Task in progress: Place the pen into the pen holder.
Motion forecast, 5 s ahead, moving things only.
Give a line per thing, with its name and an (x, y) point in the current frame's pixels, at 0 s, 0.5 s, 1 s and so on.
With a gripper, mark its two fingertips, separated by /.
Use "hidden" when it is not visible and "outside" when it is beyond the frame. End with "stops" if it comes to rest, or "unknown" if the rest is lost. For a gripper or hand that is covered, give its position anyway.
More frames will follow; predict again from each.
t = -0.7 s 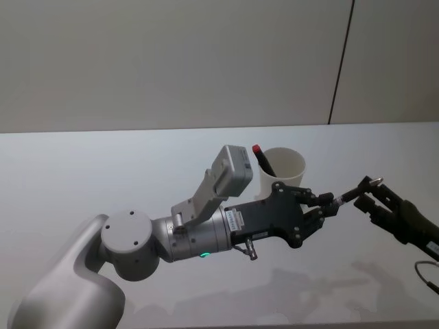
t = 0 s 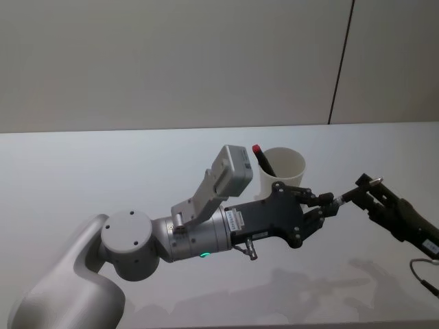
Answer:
black pen with silver tip: (341, 200) (341, 200) (341, 200) (341, 200) (341, 199) (342, 195) (347, 184) (343, 163) (335, 141) (323, 147) (309, 160)
robot's left gripper: (330, 199)/(333, 206) (330, 199)/(333, 206) (330, 199)/(333, 206) (330, 199)/(333, 206) (329, 195)/(336, 210) (325, 184)/(343, 221) (323, 180)/(345, 226) stops
robot's right gripper: (356, 197)/(359, 180) (353, 196)/(355, 182) (356, 186)/(357, 181) (361, 181)/(361, 179) (361, 180)/(361, 178) (360, 178)/(360, 176) (368, 164)/(369, 162) (368, 140)/(370, 137) (351, 118)/(354, 116) (331, 107)/(334, 104) (313, 112)/(317, 109)

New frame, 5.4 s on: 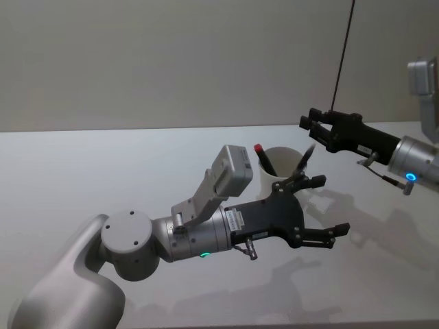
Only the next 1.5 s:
black pen with silver tip: (298, 170) (286, 165) stops
robot's right gripper: (302, 121)/(308, 116) (295, 126)/(313, 111) (296, 125)/(320, 106) (297, 124)/(321, 106)

